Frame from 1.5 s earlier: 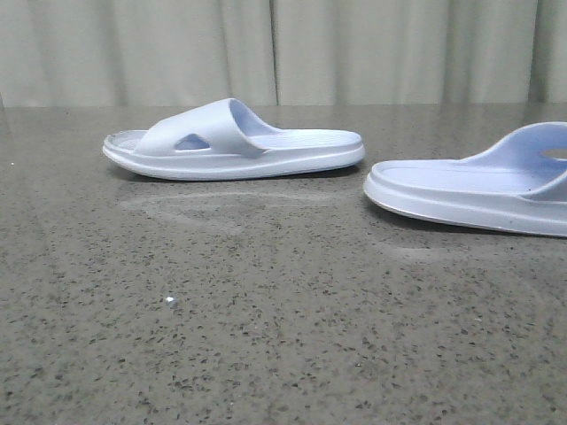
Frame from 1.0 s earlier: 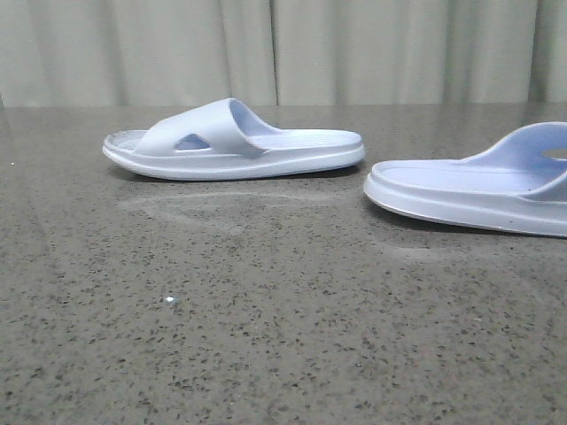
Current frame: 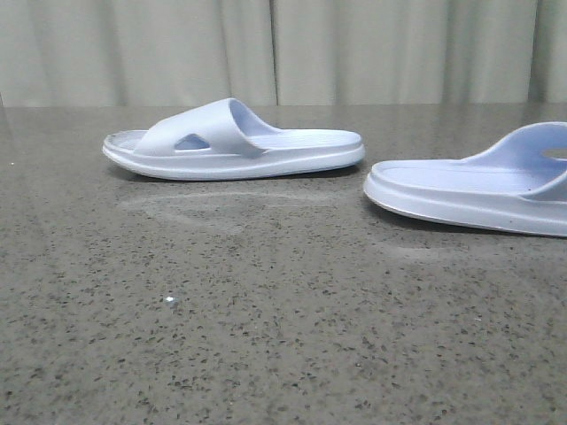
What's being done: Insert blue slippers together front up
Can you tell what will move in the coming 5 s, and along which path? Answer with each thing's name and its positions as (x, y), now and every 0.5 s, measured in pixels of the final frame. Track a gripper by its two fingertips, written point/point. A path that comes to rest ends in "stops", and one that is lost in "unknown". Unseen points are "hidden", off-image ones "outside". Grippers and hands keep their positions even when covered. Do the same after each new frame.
light blue slipper: (233, 146) (233, 146) (233, 146) (233, 146) (233, 146) (233, 146) (233, 146) (233, 146) (233, 146) (202, 116) (164, 78)
light blue slipper: (489, 186) (489, 186) (489, 186) (489, 186) (489, 186) (485, 185) (478, 182) (473, 181) (472, 181) (458, 129) (441, 65)
robot's left gripper: outside outside outside outside outside outside outside (90, 137)/(111, 119) (128, 157)/(145, 138) (150, 152)/(153, 148) (68, 55)/(70, 52)

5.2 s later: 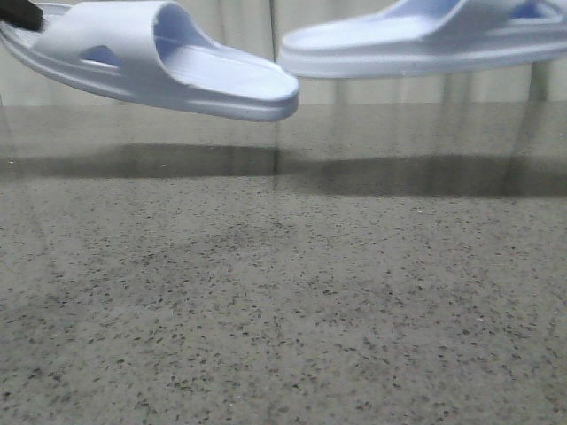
light blue slipper: (149, 63) (158, 35) (172, 18) (181, 33) (161, 71) (137, 90) (157, 62) (178, 85) (197, 122) (213, 151) (213, 151)
light blue slipper: (434, 40) (409, 17) (395, 4) (365, 16) (292, 53) (240, 87) (268, 54) (285, 65) (295, 89) (303, 109) (303, 109)
robot's left gripper: (37, 28)/(38, 24) (29, 5)/outside outside outside (71, 10)/(72, 5) (63, 12)/(64, 7) outside (74, 16)/(75, 12) (106, 127)/(124, 111) (78, 63)/(85, 59) outside
robot's right gripper: outside outside outside outside (387, 43)/(389, 48) (325, 99)/(327, 104) (353, 56)/(358, 73) (441, 2)/(446, 22) (443, 21)/(449, 39) (475, 20)/(475, 21) outside

